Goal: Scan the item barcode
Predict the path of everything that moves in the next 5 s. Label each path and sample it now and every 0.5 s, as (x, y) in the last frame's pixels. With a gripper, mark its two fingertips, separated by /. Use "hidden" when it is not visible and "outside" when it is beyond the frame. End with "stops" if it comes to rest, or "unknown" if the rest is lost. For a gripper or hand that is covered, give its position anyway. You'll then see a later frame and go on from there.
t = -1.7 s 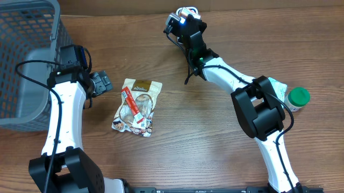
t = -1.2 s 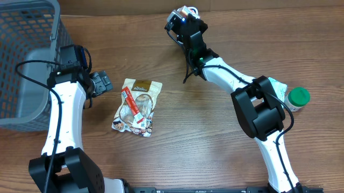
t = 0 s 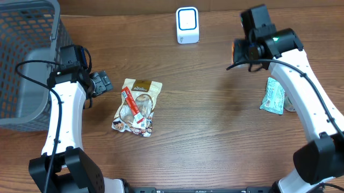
small orange packet: (239, 53) (243, 88) (246, 103) (249, 105) (253, 104) (258, 104) stops
robot's right gripper: (245, 58)/(245, 58) (248, 95)/(248, 95) (240, 95)/(250, 96) (227, 102)/(229, 102) (240, 107)/(241, 107) (250, 106)/(251, 106) (236, 92)/(244, 94) (173, 93)/(189, 92) (136, 112)/(151, 103) (133, 116)/(140, 110) (131, 116)/(138, 110)

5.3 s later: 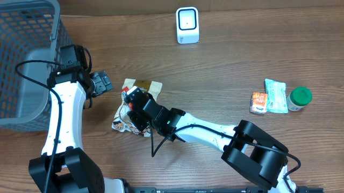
red stick sachet: (133, 107) (133, 107) (134, 108) (134, 103) hidden hidden (179, 103) (179, 102) (179, 102) (182, 101) (184, 100)
robot's right gripper: (128, 113)/(135, 107) (131, 116)/(138, 110) (136, 115)/(138, 113) (137, 114)/(137, 114) (164, 101)/(164, 101) (178, 105)/(178, 105) (176, 109)/(183, 107) (176, 106)/(184, 105) (177, 108)/(179, 108) (182, 106)/(192, 105) (186, 111)/(196, 110)

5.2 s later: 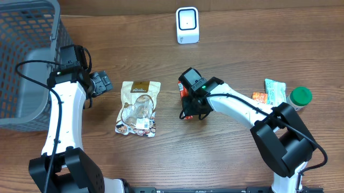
robot's right gripper: (186, 111)/(195, 110) (190, 110)/(198, 108) (185, 109)/(193, 108) (185, 108)/(189, 107) (183, 103)/(189, 101) (181, 105)/(189, 102) (184, 107)/(191, 104) (185, 107)/(191, 104) (186, 106)/(191, 104) (188, 106)/(188, 105) (186, 108)/(186, 108)

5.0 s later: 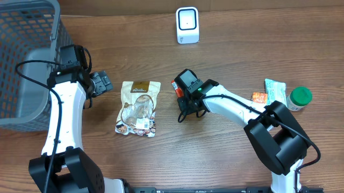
red stick sachet: (183, 99) (182, 91) (197, 99) (200, 115) (203, 102) (208, 74) (209, 45) (209, 21) (201, 29) (196, 29) (201, 17)
robot's right gripper: (186, 108)/(186, 108) (189, 103)/(189, 103) (213, 107)/(213, 107) (218, 126)/(218, 126) (218, 122)/(218, 122) (224, 82)/(224, 82) (229, 45)/(229, 45) (224, 34)/(224, 34) (213, 40)/(213, 40) (207, 40)/(207, 40) (216, 26)/(216, 26)

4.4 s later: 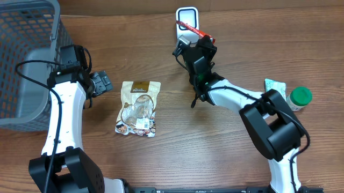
red stick sachet: (196, 31) (200, 19) (202, 19) (200, 26) (199, 28) (200, 28) (199, 28) (196, 29) (192, 30) (197, 39) (216, 58)
robot's right gripper: (207, 40)/(207, 40) (217, 30)/(217, 30) (211, 32)/(211, 32) (209, 36)/(209, 36) (209, 33)/(209, 33) (209, 35)/(209, 35) (207, 38)/(207, 38) (207, 42)/(207, 42) (206, 36)/(206, 36) (199, 41)/(199, 41) (230, 68)/(230, 68)

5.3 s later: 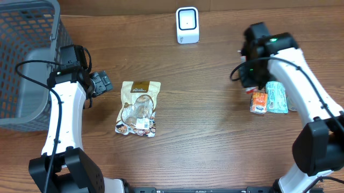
red stick sachet: (246, 72) (259, 107) stops
beige and brown snack pouch: (138, 108) (138, 108) (138, 108) (138, 108) (138, 108) (138, 108) (138, 108) (144, 107) (152, 103) (174, 105) (192, 106)
robot's right gripper: (250, 85)/(251, 85) (265, 96)/(267, 96) (236, 87)/(244, 88) (172, 92)/(181, 91) (144, 107)/(157, 104) (140, 108)/(154, 103) (131, 118)/(131, 118) (139, 111)/(139, 111) (156, 105)/(156, 105) (184, 104)/(185, 104) (201, 101)/(205, 100)

